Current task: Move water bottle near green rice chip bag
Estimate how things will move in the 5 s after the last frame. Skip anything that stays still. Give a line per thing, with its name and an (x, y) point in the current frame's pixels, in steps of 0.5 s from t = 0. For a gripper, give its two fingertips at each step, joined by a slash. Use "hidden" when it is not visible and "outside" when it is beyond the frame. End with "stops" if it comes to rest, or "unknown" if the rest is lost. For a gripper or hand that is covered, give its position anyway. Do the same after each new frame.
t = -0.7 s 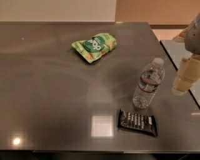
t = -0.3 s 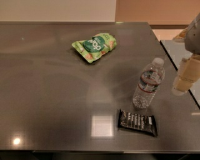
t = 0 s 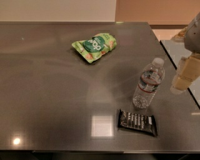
clear plastic water bottle: (149, 84) (149, 84) (149, 84) (149, 84) (148, 85) (147, 85) (142, 75) (137, 61) (131, 51) (125, 45) (121, 42)
robot gripper: (175, 91)/(172, 39) (169, 91)/(167, 43) (164, 96)/(161, 48) (160, 102)/(152, 54) (152, 98)/(147, 63) (145, 89)/(142, 69) (139, 77)/(139, 60) (133, 61)/(135, 48) (126, 51)/(129, 39) (120, 44)/(123, 33) (116, 41)/(119, 31)

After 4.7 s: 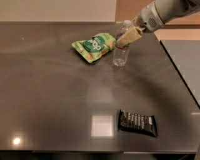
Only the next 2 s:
clear plastic water bottle: (123, 44) (120, 42) (117, 40) (115, 38) (114, 38)
robot gripper: (118, 42)/(121, 32) (115, 40)/(118, 30) (112, 38)/(115, 29) (110, 37)/(113, 28) (109, 37)/(112, 28)

